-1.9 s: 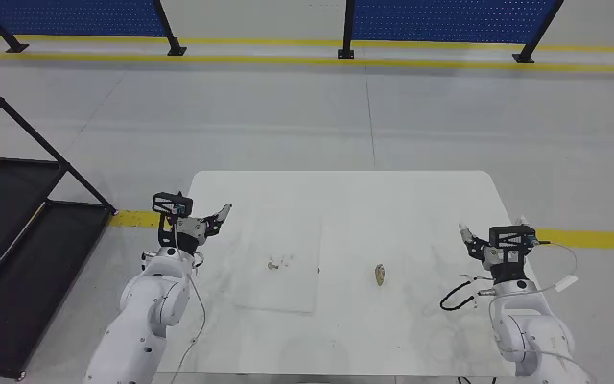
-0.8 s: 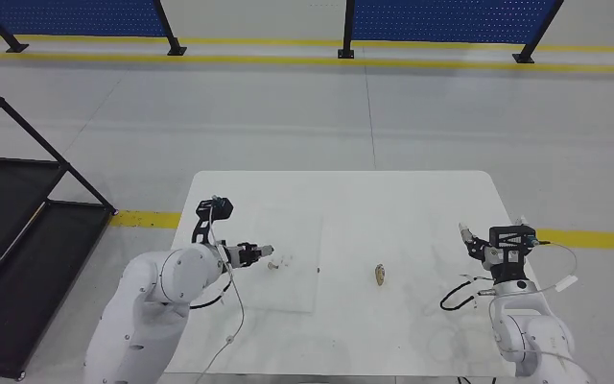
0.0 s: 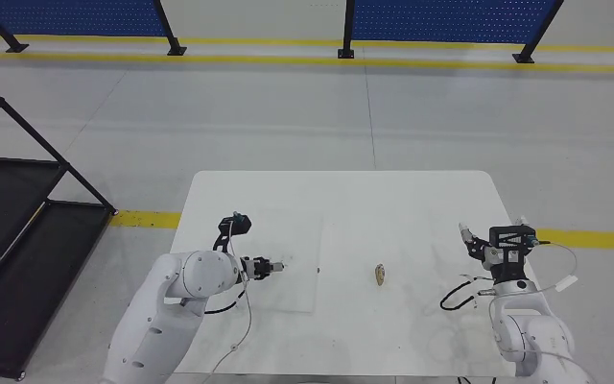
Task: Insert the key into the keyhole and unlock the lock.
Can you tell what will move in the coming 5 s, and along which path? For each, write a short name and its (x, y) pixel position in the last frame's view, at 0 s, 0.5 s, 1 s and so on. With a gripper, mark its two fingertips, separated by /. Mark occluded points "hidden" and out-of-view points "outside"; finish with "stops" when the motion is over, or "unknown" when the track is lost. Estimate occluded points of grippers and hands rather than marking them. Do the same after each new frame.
small metal key: hidden (272, 266) (272, 266) (272, 266) (272, 266) (267, 265) (262, 264) (257, 261) stops
robot's left gripper: (245, 269)/(285, 266) (256, 270)/(274, 270) (264, 268)/(278, 268) (268, 267)/(277, 267) (273, 267)/(275, 267) (273, 264)/(274, 264) (282, 268)/(283, 268) (253, 259)/(253, 259) stops
robot's right gripper: (457, 225)/(523, 221) (457, 225)/(523, 221) (457, 225)/(523, 221) (457, 225)/(523, 221) (457, 225)/(523, 221) (457, 225)/(523, 221) (457, 225)/(523, 221) (457, 225)/(523, 221) (432, 229)/(493, 219) (377, 269)/(429, 241) (360, 281)/(411, 255)

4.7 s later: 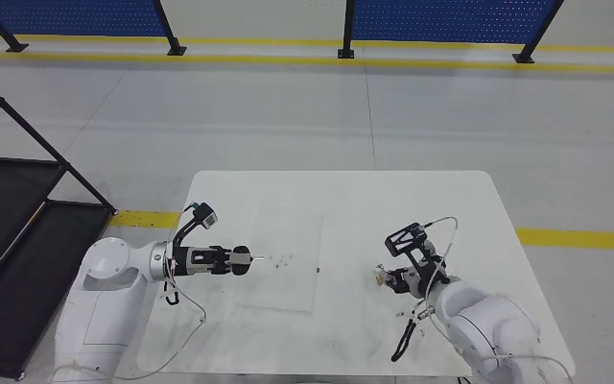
brass padlock: (380, 275) hidden hidden hidden hidden hidden hidden hidden (357, 261) (355, 260) (347, 252)
robot's right gripper: (373, 275)/(426, 247) (356, 275)/(406, 252) (356, 274)/(406, 252) (354, 279)/(400, 256) (357, 288)/(401, 264) (369, 287)/(390, 275) (369, 284)/(382, 277) (361, 272)/(362, 272) (352, 265)/(352, 265) (351, 263)/(351, 264) (340, 255)/(339, 256)

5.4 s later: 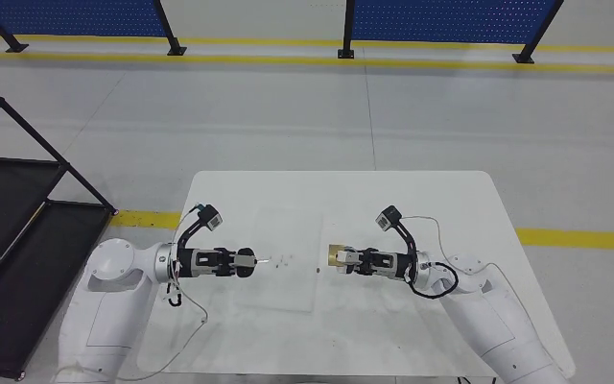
small metal key: (261, 261) (296, 270) (311, 256) (319, 255) (317, 254) (315, 253) (312, 249) (301, 237) (291, 225) (293, 226) (297, 226)
robot's left gripper: (258, 261)/(258, 261) (294, 270)/(294, 270) (309, 257)/(309, 257) (315, 256)/(315, 256) (318, 254)/(318, 254) (319, 254)/(319, 254) (307, 253)/(307, 253) (303, 249)/(303, 249) (291, 225)/(291, 226) (293, 226)/(293, 226) (298, 228)/(298, 229)

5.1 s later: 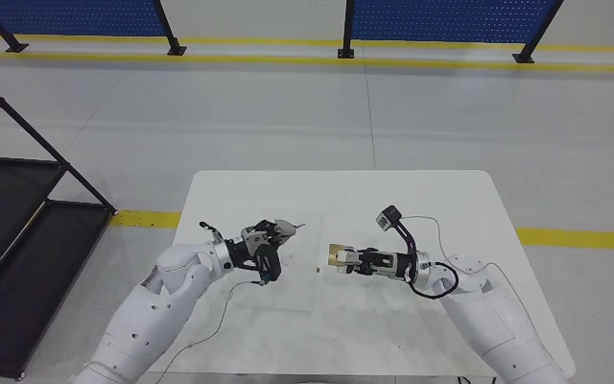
small metal key: (297, 227) (297, 232) (299, 239) (297, 254) (299, 251) (301, 254) (303, 256) (304, 254) (306, 253) (306, 254) (304, 261)
brass padlock: (341, 255) (341, 255) (341, 255) (341, 255) (336, 260) (333, 258) (330, 256) (329, 257) (328, 257) (327, 258) (329, 266)
robot's left gripper: (296, 227)/(296, 228) (297, 233)/(296, 234) (299, 240)/(298, 240) (295, 255)/(295, 255) (297, 251)/(297, 251) (298, 255)/(298, 255) (301, 257)/(301, 257) (304, 255)/(304, 255) (304, 254)/(304, 254) (305, 255)/(305, 255) (302, 262)/(302, 262)
robot's right gripper: (336, 258)/(336, 259) (336, 258)/(336, 259) (336, 258)/(336, 259) (336, 258)/(336, 259) (331, 263)/(331, 263) (327, 262)/(327, 262) (325, 259)/(325, 259) (323, 259)/(323, 259) (323, 260)/(323, 260) (322, 261)/(322, 261) (326, 270)/(326, 270)

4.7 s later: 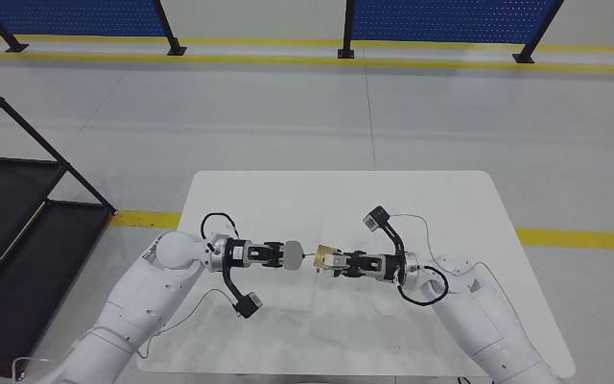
small metal key: (306, 254) (303, 265) (304, 269) (305, 272) (305, 267) (304, 262) (303, 254) stops
robot's left gripper: (305, 257)/(305, 257) (301, 267)/(301, 267) (302, 274)/(302, 274) (303, 273)/(303, 273) (303, 267)/(303, 267) (303, 262)/(303, 262) (302, 253)/(302, 253) stops
robot's right gripper: (323, 262)/(323, 262) (327, 276)/(327, 276) (325, 276)/(325, 276) (322, 277)/(322, 277) (322, 271)/(321, 271) (320, 266)/(320, 267) (322, 257)/(322, 258) (321, 253)/(321, 254) stops

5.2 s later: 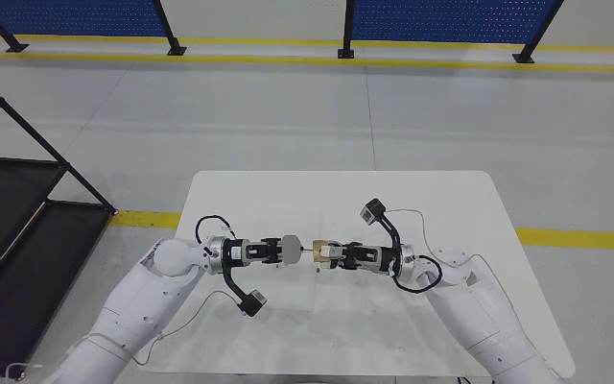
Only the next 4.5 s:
small metal key: (305, 250) (308, 249) (309, 253) (310, 258) (311, 261) (311, 268) (311, 273) (312, 275) (313, 271) (314, 265)
brass padlock: (326, 251) (326, 252) (328, 254) (329, 258) (329, 261) (329, 268) (328, 272) (325, 274) (326, 272) (329, 268)
robot's left gripper: (303, 249)/(303, 249) (306, 251)/(306, 251) (307, 254)/(307, 254) (309, 261)/(309, 261) (309, 265)/(309, 265) (308, 271)/(308, 271) (308, 276)/(308, 276) (310, 277)/(310, 277) (311, 272)/(311, 272) (298, 226)/(297, 267)
robot's right gripper: (319, 253)/(319, 254) (318, 255)/(318, 255) (319, 255)/(319, 255) (319, 262)/(319, 262) (320, 263)/(319, 263) (320, 273)/(320, 273) (319, 277)/(319, 277) (317, 281)/(317, 281) (316, 277)/(316, 278) (319, 271)/(319, 272)

